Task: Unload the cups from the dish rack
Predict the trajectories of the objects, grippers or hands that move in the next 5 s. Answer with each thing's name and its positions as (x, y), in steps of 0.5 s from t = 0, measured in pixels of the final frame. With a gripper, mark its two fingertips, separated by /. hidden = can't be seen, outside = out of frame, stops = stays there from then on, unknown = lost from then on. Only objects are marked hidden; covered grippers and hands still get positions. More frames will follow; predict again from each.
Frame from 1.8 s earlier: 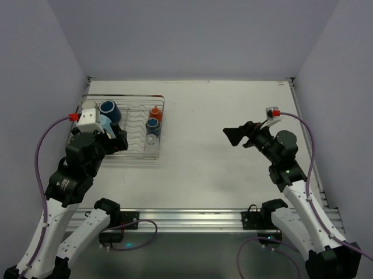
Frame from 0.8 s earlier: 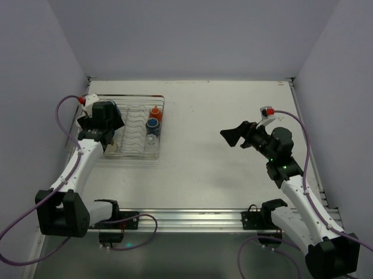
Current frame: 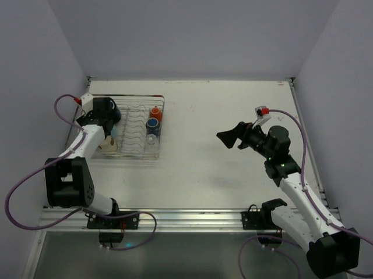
light blue mug: (108, 127) (108, 127) (108, 127) (109, 126) (110, 123) (129, 116) (153, 117) (168, 122) (179, 127) (204, 109) (212, 113)
robot's left gripper: (94, 131)/(110, 119) (95, 127)/(108, 117) (96, 129)/(109, 119) (93, 127)/(107, 117) (92, 123)/(106, 113) (114, 116)/(127, 107) (142, 119)/(151, 113) (160, 124)/(165, 120) (162, 126)/(169, 123) (136, 128)/(154, 130) (126, 137)/(146, 139)
robot's right gripper: (218, 134)/(230, 131) (216, 135)/(229, 132) (216, 134)/(228, 132) (212, 136)/(225, 134) (209, 134)/(220, 132) (196, 130)/(203, 129) (177, 126)/(181, 126) (171, 124)/(173, 123) (178, 128)/(178, 127) (197, 108)/(199, 107) (206, 120)/(208, 119)

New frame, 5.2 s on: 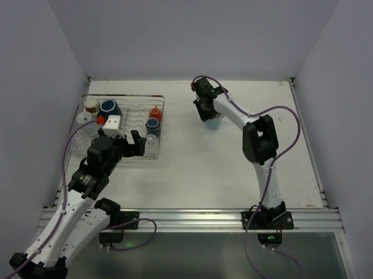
cream cup with brown band: hidden hidden (107, 143) (107, 143) (107, 143) (108, 140) (129, 120) (150, 125) (165, 128) (185, 126) hidden
robot's left gripper: (125, 137)/(145, 139) (112, 137)/(133, 134) (104, 139)/(125, 132) (93, 144)/(113, 135) (96, 145)/(113, 137) (96, 138)/(110, 132) (113, 120)/(125, 115) (138, 125)/(143, 124) (149, 129)/(152, 129) (131, 123)/(145, 124) (122, 139)/(141, 140)
robot's right gripper: (205, 120)/(207, 119) (200, 120)/(212, 115) (195, 112)/(214, 107) (192, 127)/(209, 121) (190, 124)/(206, 118) (186, 125)/(200, 120) (173, 129)/(180, 125) (166, 135)/(170, 132) (159, 134)/(159, 132) (190, 123)/(191, 123) (242, 107)/(243, 107)

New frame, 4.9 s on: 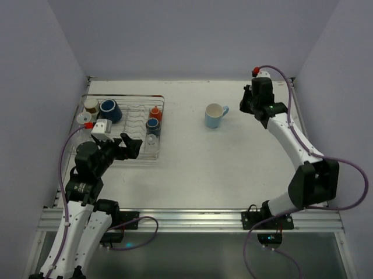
large dark blue mug: (110, 111) (110, 111) (110, 111) (110, 111) (110, 111) (110, 111) (110, 111) (110, 111) (110, 114) (113, 117) (132, 118)
robot's left gripper: (123, 139)/(141, 140) (124, 140)/(143, 142) (123, 140)/(142, 141) (110, 128)/(131, 123) (105, 118)/(121, 106) (105, 117)/(117, 102) (103, 116)/(115, 101) (102, 113)/(113, 100) (103, 118)/(114, 106) (97, 117)/(110, 104) (108, 112)/(120, 100)
robot's right gripper: (242, 104)/(243, 104) (236, 121)/(237, 121) (230, 119)/(238, 120) (212, 124)/(227, 123) (204, 139)/(218, 136) (199, 145)/(211, 139) (194, 151)/(205, 144) (191, 154)/(202, 145) (191, 152)/(202, 144) (180, 145)/(190, 139) (168, 133)/(177, 131)

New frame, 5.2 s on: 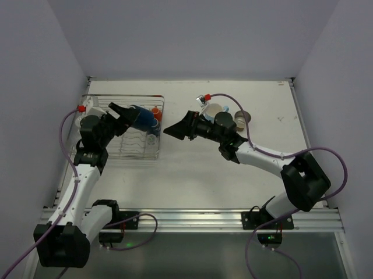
large dark blue mug: (142, 118) (160, 126) (167, 125) (175, 126) (198, 134) (248, 127) (272, 121) (269, 120) hidden hidden (269, 120)
robot's left gripper: (129, 119)/(139, 110) (150, 126)/(156, 119) (155, 124)/(160, 119) (163, 123)/(166, 118) (156, 130)/(168, 130) (138, 134)/(156, 140) (132, 138)/(151, 144) (128, 138)/(148, 142) (121, 138)/(142, 138) (88, 127)/(108, 117) (68, 140)/(84, 125)
robot's right gripper: (165, 130)/(172, 129) (169, 129)/(174, 128) (173, 132)/(178, 131) (169, 130)/(170, 129) (184, 143)/(185, 143) (246, 135)/(247, 135) (265, 117)/(267, 118) (258, 118)/(264, 120) (256, 101)/(271, 108) (214, 137)/(228, 136) (209, 142)/(222, 140)

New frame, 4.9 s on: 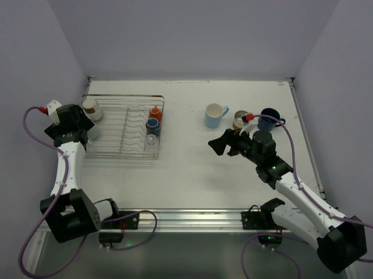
large clear glass tumbler: (82, 142) (82, 142) (83, 141) (93, 138) (136, 137) (161, 138) (171, 139) (185, 136) (195, 133) stops
robot's left gripper: (68, 139)/(84, 125) (70, 146)/(87, 132) (74, 146)/(86, 136) (79, 140)/(91, 129) (129, 134)/(137, 129) (154, 137)/(158, 136) (160, 139)/(164, 139) (130, 126)/(148, 127) (115, 137)/(136, 136) (113, 138)/(134, 135) (88, 133)/(107, 121)
robot's right gripper: (209, 142)/(222, 140) (207, 143)/(221, 141) (206, 145)/(218, 142) (204, 145)/(217, 142) (191, 148)/(199, 143) (172, 146)/(177, 141) (169, 143)/(169, 143) (182, 129)/(182, 129) (189, 136)/(190, 136) (183, 139)/(194, 133) (185, 139)/(201, 130)

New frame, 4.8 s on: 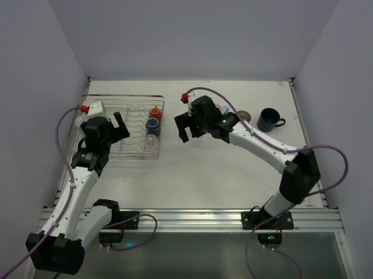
pale grey-white mug: (87, 127) (87, 127) (87, 127) (87, 127) (93, 125) (114, 124) (147, 126) (169, 127) (191, 127) (221, 130) (225, 132)
robot's left gripper: (104, 133)/(124, 126) (80, 130)/(97, 118) (75, 124)/(93, 114) (77, 126)/(90, 118) (80, 128)/(92, 120) (94, 117)/(107, 109) (137, 116)/(146, 113) (158, 121)/(163, 121) (153, 121)/(163, 124) (130, 132)/(149, 137) (122, 137)/(143, 141)
robot's right gripper: (180, 135)/(197, 127) (186, 151)/(201, 141) (183, 152)/(197, 142) (183, 152)/(196, 142) (182, 152)/(195, 142) (176, 147)/(188, 139) (169, 136)/(176, 131) (166, 134)/(169, 131) (175, 136)/(175, 135) (218, 132)/(220, 132) (218, 137)/(220, 136)

